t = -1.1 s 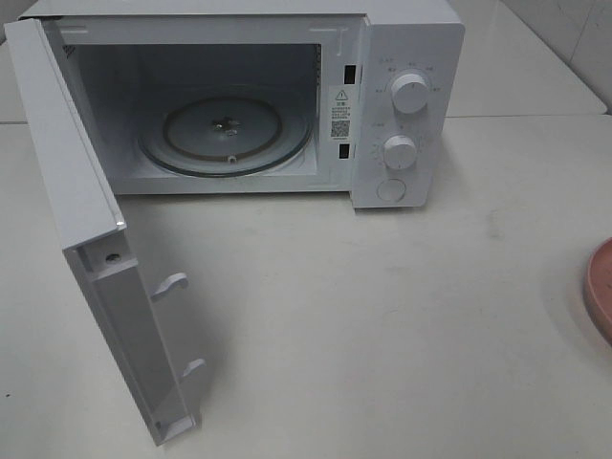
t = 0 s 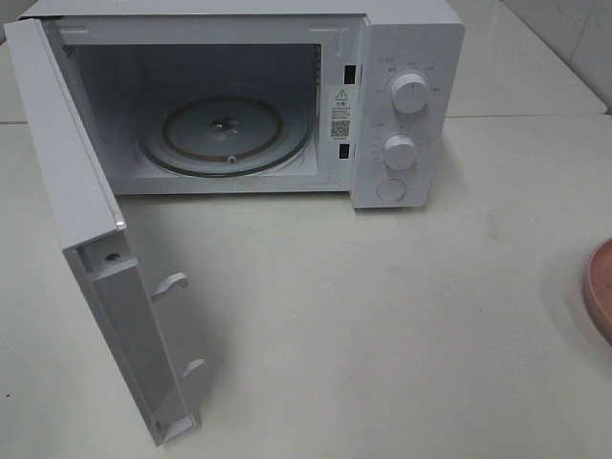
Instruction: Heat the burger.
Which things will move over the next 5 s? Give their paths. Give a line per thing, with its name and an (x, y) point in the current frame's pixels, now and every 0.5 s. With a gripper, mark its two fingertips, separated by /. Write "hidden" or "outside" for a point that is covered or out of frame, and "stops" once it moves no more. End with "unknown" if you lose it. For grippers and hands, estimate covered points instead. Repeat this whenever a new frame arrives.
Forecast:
white microwave door: (99, 229) (99, 229) (99, 229) (99, 229) (103, 228) (129, 213) (167, 185) (191, 154) (199, 132) (197, 119) (196, 114)
black robot gripper: outside outside outside outside outside (81, 166)/(73, 240) (131, 149)/(138, 216) (180, 120)/(200, 173) (207, 93)/(239, 132) (239, 82)/(275, 116) (260, 91)/(296, 118)

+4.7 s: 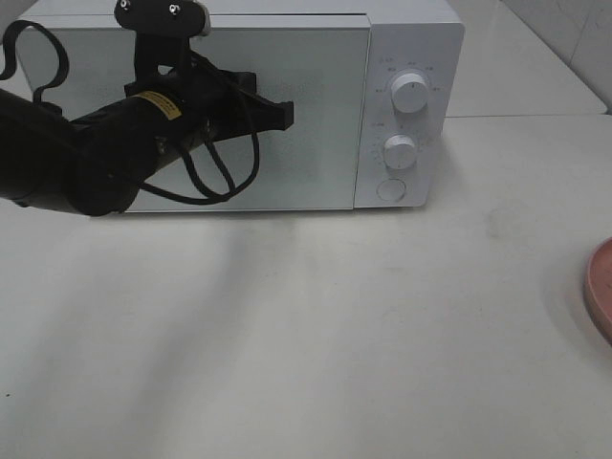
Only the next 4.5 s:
black robot gripper: (254, 82)/(292, 115) (263, 98)/(299, 120) (312, 184)/(322, 212) (186, 171)/(199, 219) (60, 158)/(75, 225) outside outside outside outside outside

